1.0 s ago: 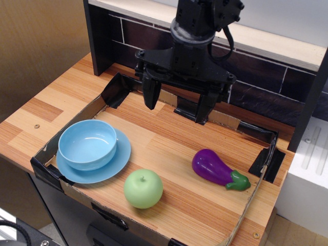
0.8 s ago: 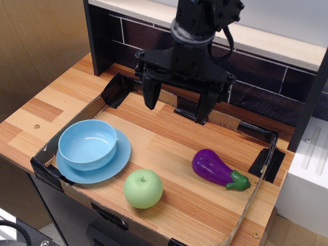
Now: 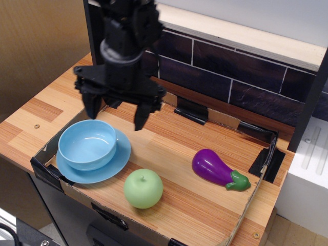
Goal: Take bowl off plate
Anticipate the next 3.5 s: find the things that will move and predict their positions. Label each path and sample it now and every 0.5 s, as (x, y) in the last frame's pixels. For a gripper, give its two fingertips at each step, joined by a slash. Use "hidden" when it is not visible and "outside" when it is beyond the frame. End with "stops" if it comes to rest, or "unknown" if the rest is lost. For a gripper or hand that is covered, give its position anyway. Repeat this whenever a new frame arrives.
light blue bowl: (88, 145) (88, 145) (88, 145) (93, 143) (111, 132) (139, 115) (157, 120) (160, 126)
black robot gripper: (93, 118)/(138, 130) (92, 131)/(135, 139) (96, 149)/(138, 154) (112, 150)/(134, 154) (132, 138)/(143, 142) (160, 120)/(170, 124) (176, 127)/(186, 130) (176, 131)/(195, 133)

